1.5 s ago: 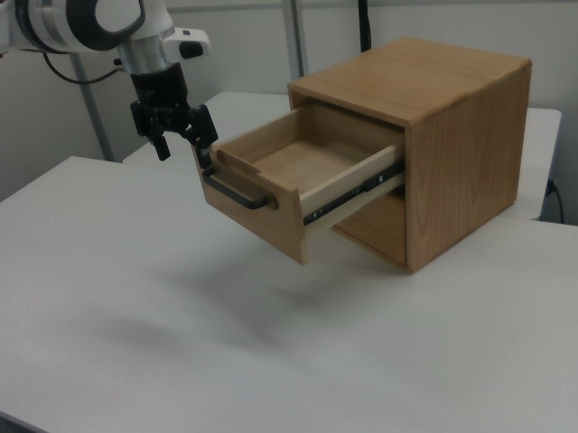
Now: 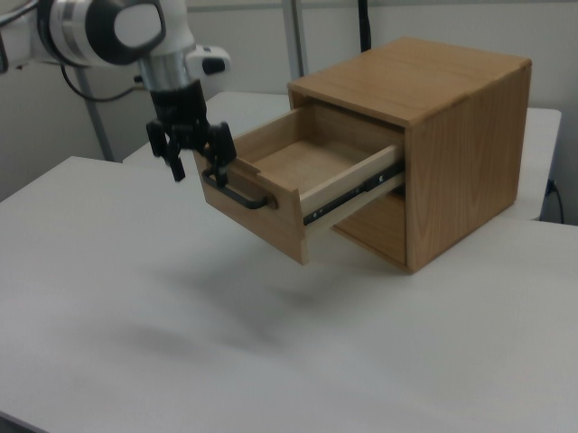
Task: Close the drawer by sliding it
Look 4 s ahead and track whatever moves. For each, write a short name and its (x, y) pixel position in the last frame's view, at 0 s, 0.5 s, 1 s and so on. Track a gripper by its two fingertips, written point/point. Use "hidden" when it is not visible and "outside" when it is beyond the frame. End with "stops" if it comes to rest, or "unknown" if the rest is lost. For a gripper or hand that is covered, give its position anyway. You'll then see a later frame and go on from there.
wooden drawer with black handle: (300, 175) (300, 175) (322, 164) (346, 152) (368, 141) (390, 130) (396, 127) stops
gripper: (223, 186)/(184, 181) (211, 213)/(197, 207) (220, 196)/(220, 196) (269, 176)/(269, 176) (310, 158)/(310, 158) (333, 145)/(333, 145) (317, 150)/(317, 150) (197, 159)/(197, 159) (181, 174)/(165, 169)

